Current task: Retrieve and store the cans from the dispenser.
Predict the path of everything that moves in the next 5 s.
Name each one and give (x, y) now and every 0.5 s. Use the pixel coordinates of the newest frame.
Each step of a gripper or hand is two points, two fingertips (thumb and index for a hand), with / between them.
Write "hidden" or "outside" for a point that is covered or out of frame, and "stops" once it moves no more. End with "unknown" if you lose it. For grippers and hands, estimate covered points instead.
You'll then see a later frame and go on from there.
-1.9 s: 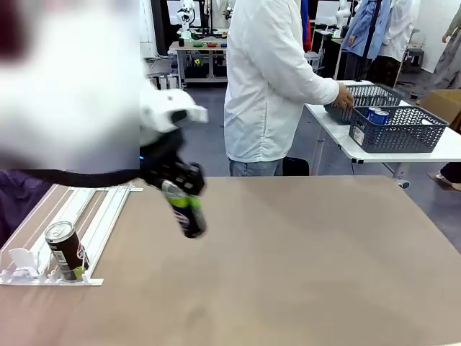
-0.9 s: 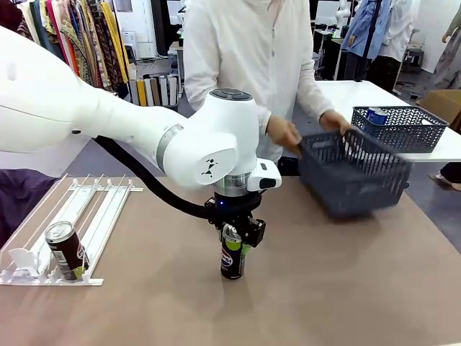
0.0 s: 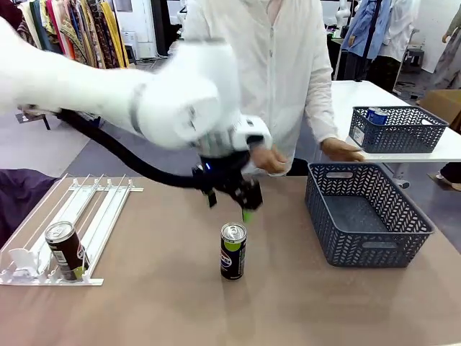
black and lime Pepsi can: (233, 251) (233, 251) (233, 251) (233, 251) (233, 251) (312, 195) (354, 179) (356, 187) stops
hand (person's right) on the left: (286, 160)/(282, 170) (244, 172)/(240, 183) (220, 177)/(216, 189) (235, 168)/(232, 177) (243, 212)/(231, 231) (320, 171)/(317, 189) (365, 161)/(370, 173) (325, 158)/(327, 168) (278, 156)/(275, 167) (249, 168)/(245, 179) (220, 180)/(215, 192)
hand (person's left) on the right: (358, 150)/(364, 159) (322, 166)/(327, 175) (301, 176)/(305, 185) (297, 176)/(301, 186) (292, 176)/(298, 186) (288, 175)/(294, 184) (287, 174)/(292, 183) (292, 175)/(297, 184) (296, 176)/(301, 185) (298, 177)/(303, 186) (300, 178)/(305, 187)
robot's left gripper: (246, 217)/(214, 203) (135, 136)/(110, 150) (5, 135)/(5, 169) outside/(0, 184) outside (10, 159)/(2, 191) (58, 216)/(21, 216) (56, 220)/(18, 215) (67, 230)/(29, 226) (82, 241)/(45, 238) (82, 244)/(46, 241)

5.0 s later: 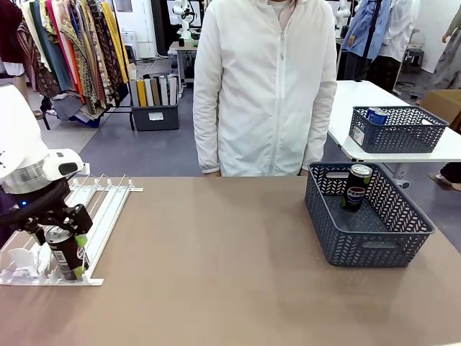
black and lime Pepsi can: (67, 251) (67, 251) (64, 245) (45, 204) (40, 199) (99, 215) (197, 239) (213, 242) stops
hand (person's right) on the left: (220, 180)/(215, 192) (213, 181)/(209, 192) (205, 181)/(201, 192) (199, 182)/(195, 194) stops
hand (person's left) on the right: (300, 178)/(305, 187) (296, 178)/(300, 187) (286, 179)/(291, 189) (280, 181)/(284, 191) stops
robot's left gripper: (82, 244)/(46, 241) (78, 246)/(54, 244) (76, 241)/(52, 239) (57, 193)/(29, 191) (50, 191)/(21, 190) (106, 207)/(82, 206) (223, 240)/(201, 234) (224, 241)/(203, 233) (226, 242)/(203, 234) (234, 232)/(200, 221) (199, 183)/(162, 182)

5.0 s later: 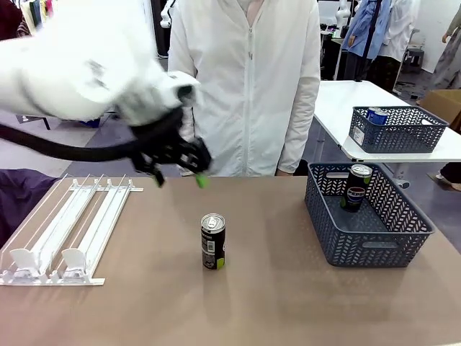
black and lime Pepsi can: (356, 187) (356, 187) (356, 187) (356, 187) (356, 187) (356, 187) (356, 187) (356, 187) (355, 187) (353, 186) (359, 132)
black and lime Pepsi can: (213, 241) (213, 241) (213, 241) (213, 241) (298, 192) (330, 181) (328, 188) (328, 188) (328, 188) (326, 187) (344, 135)
dark gray plastic basket: (367, 214) (367, 214) (367, 214) (367, 214) (367, 214) (367, 214) (367, 214) (367, 214) (367, 213) (365, 212) (380, 146)
hand (person's right) on the left: (200, 182)/(195, 194) (200, 182)/(195, 194) (211, 171)/(205, 179) (228, 218)/(213, 234) (310, 172)/(302, 189) (330, 156)/(325, 170) (256, 170)/(251, 181) (218, 178)/(214, 190) (252, 174)/(248, 191) (301, 165)/(298, 191) (334, 118)/(337, 136)
hand (person's left) on the right: (277, 180)/(281, 190) (277, 180)/(281, 190) (277, 180)/(282, 190) (281, 174)/(285, 185) (289, 173)/(294, 182) (294, 174)/(299, 183) (298, 176)/(302, 186) (304, 177)/(308, 187) (324, 171)/(330, 178) (354, 162)/(361, 164) (355, 111)/(363, 114)
robot's left gripper: (199, 183)/(162, 182) (84, 141)/(65, 169) outside outside stops

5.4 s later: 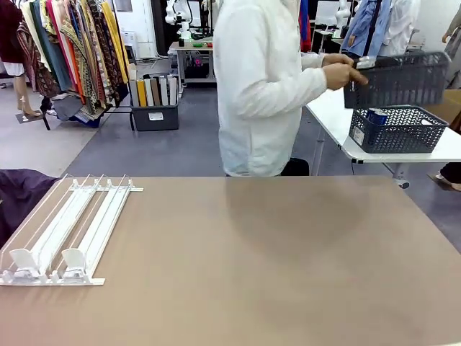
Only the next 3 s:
black and lime Pepsi can: (366, 78) (345, 83) (341, 105) (346, 104) stops
black and lime Pepsi can: (362, 83) (349, 88) (344, 108) (351, 107) stops
dark gray plastic basket: (395, 80) (370, 84) (362, 108) (370, 109) stops
hand (person's right) on the left: (358, 73)/(367, 81) (354, 82)/(358, 89) (331, 116)/(332, 124) (309, 135)/(306, 146) outside outside outside
hand (person's left) on the right: (352, 63)/(358, 66) (336, 57)/(344, 59) outside (299, 140)/(303, 147) (282, 174)/(289, 182) outside outside

